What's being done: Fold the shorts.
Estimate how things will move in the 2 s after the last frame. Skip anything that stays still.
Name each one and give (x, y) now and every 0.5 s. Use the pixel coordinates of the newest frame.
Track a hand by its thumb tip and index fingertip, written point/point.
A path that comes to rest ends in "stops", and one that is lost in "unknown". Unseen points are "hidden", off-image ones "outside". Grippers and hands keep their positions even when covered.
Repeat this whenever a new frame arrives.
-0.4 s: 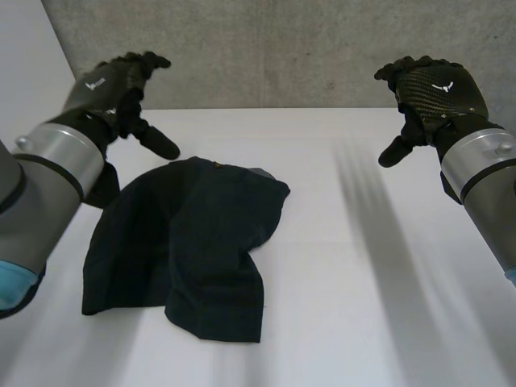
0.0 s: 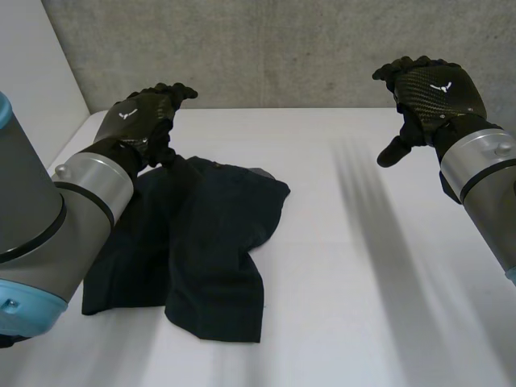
left robot hand: (196, 179)/(194, 94) (234, 266)/(247, 224) (200, 253)/(210, 211) (221, 253)/(234, 217) (208, 248)/(215, 233)
right robot hand: (382, 162)/(375, 76) (377, 169)/(369, 85) (340, 210)/(320, 139) (327, 231)/(306, 165) (321, 236)/(300, 171)

